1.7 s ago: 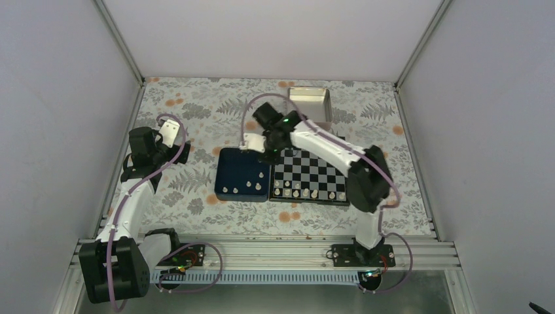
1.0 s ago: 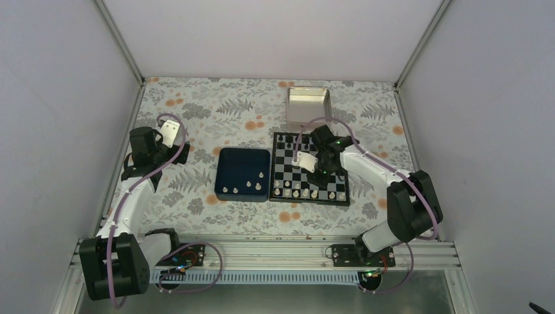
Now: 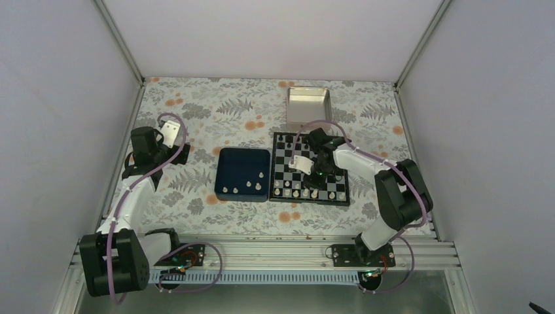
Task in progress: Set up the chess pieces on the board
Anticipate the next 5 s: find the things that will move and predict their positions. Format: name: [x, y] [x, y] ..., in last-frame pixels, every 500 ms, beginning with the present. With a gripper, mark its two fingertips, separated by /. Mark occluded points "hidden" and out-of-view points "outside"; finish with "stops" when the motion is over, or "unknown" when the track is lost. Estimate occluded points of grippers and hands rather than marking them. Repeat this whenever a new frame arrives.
robot's right gripper: [306, 185]/[306, 184] [304, 182]/[305, 177] [297, 183]/[299, 175] [296, 184]/[298, 176] [297, 183]/[298, 176] [296, 188]/[298, 182] [296, 186]/[297, 183] [294, 185]/[296, 177] [267, 172]/[268, 163] [258, 173]/[259, 166] [258, 176]/[258, 169]

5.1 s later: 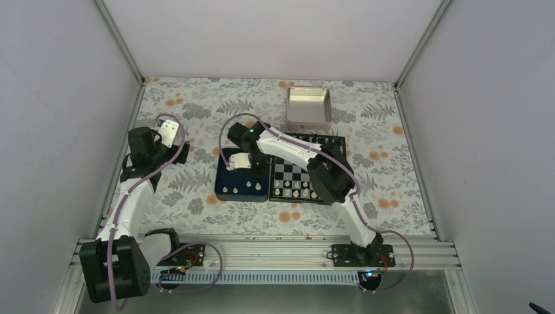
robot's right gripper: [260, 176]/[260, 170] [260, 177]/[260, 171] [260, 175]/[260, 173] [261, 176]/[261, 173] [262, 175]/[262, 173] [260, 168]/[260, 167] [307, 158]/[308, 157] [319, 186]/[319, 184] [313, 184]/[314, 183] [314, 185]/[315, 184] [314, 185]/[316, 179]

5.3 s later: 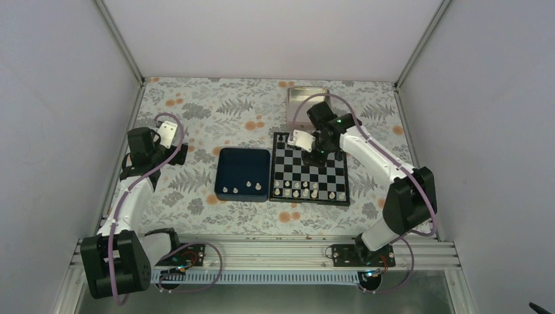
dark blue tray: [243, 174] [243, 174] [243, 174] [243, 174] [241, 174] [229, 175] [215, 179] [215, 179] [218, 177] [223, 174] [228, 175]
white chess bishop: [258, 186] [258, 186] [258, 186] [258, 186] [256, 185] [246, 181] [234, 180] hidden hidden hidden [237, 164]
white chess pawn: [249, 184] [249, 184] [249, 184] [249, 184] [247, 183] [237, 182] [225, 183] [225, 183] hidden [233, 174] [236, 172]
white chess pawn: [235, 190] [235, 190] [235, 190] [235, 190] [233, 190] [225, 191] [216, 195] [216, 195] [222, 194] [234, 187] [244, 182]
white chess pawn: [225, 190] [225, 190] [225, 190] [225, 190] [223, 190] [215, 194] [206, 200] [206, 200] [213, 200] [229, 195] [244, 191]
robot's left gripper: [161, 135]/[187, 144] [161, 134]/[187, 143] [167, 120]/[188, 129] [205, 118]/[205, 118] [207, 118]/[207, 118] [182, 118]/[182, 118] [180, 138]/[180, 138] [184, 154]/[184, 154] [189, 165]/[189, 165] [195, 171]/[195, 171] [201, 187]/[201, 187]
robot's right gripper: [305, 165]/[308, 156] [264, 177]/[264, 167] [256, 165]/[256, 164] [268, 164]/[268, 163] [277, 165]/[278, 164] [254, 156]/[254, 155] [253, 168]/[253, 167] [254, 203]/[254, 202] [250, 191]/[250, 190] [254, 177]/[254, 177] [257, 171]/[257, 169]

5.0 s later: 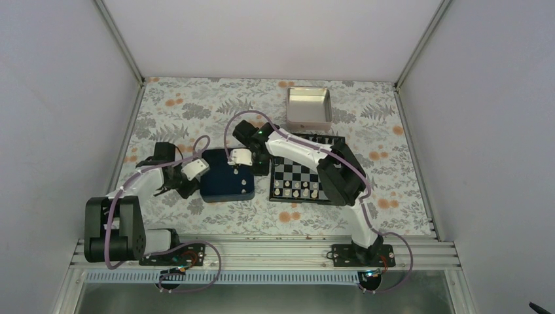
dark blue tray: [227, 174] [229, 175] [229, 175] [229, 175] [233, 173] [236, 166] stops
white chess bishop: [237, 164] [238, 163] [238, 163] hidden hidden [230, 152] [227, 155] [226, 157] [226, 157] hidden hidden
white chess pawn: [236, 172] [237, 172] [237, 172] hidden hidden hidden [235, 160] [235, 160] hidden hidden hidden
white chess pawn: [244, 182] [245, 181] [245, 181] hidden hidden hidden [248, 156] hidden hidden [248, 156] [248, 154]
white chess pawn: [244, 191] [245, 190] [245, 190] hidden hidden hidden [258, 158] stops
robot's left gripper: [200, 186]/[200, 186] [197, 187]/[197, 187] [174, 143]/[178, 145] [202, 138]/[202, 138] [210, 154]/[210, 154] [207, 163]/[207, 163] [207, 173]/[207, 173] [186, 153]/[198, 165] [174, 140]/[195, 152] [174, 142]/[196, 154] [174, 145]/[196, 157]
robot's right gripper: [257, 171]/[257, 170] [247, 153]/[248, 148] [244, 161]/[244, 160] [254, 205]/[254, 205] [255, 197]/[255, 196] [260, 180]/[260, 179] [250, 161]/[251, 157] [245, 156]/[247, 145] [234, 161]/[236, 144] [225, 162]/[228, 140] [225, 163]/[228, 146]

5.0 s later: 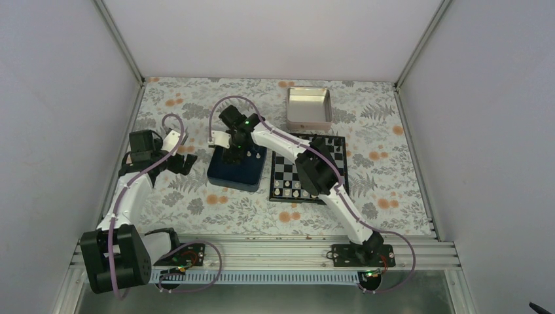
robot's right gripper: [225, 163]/[228, 146] [226, 159]/[227, 152] [226, 158]/[227, 152] [225, 158]/[225, 154] [226, 159]/[227, 158] [261, 148]/[262, 147] [316, 177]/[317, 176] [323, 190]/[324, 189] stops

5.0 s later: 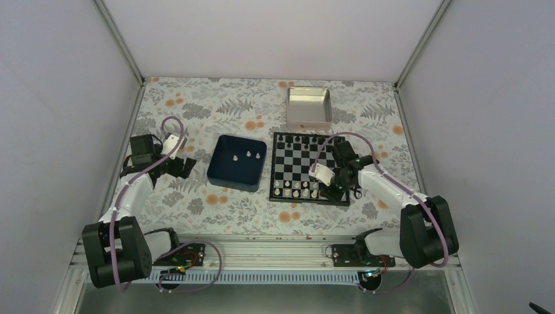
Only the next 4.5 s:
robot's right gripper: [322, 194]/[323, 193] [321, 196]/[322, 194] [322, 194]/[324, 192] [321, 197]/[326, 188] [315, 155]/[322, 144] [255, 140]/[259, 128] [232, 157]/[233, 145] [233, 161]/[235, 149] [235, 161]/[236, 154] [234, 160]/[234, 159]

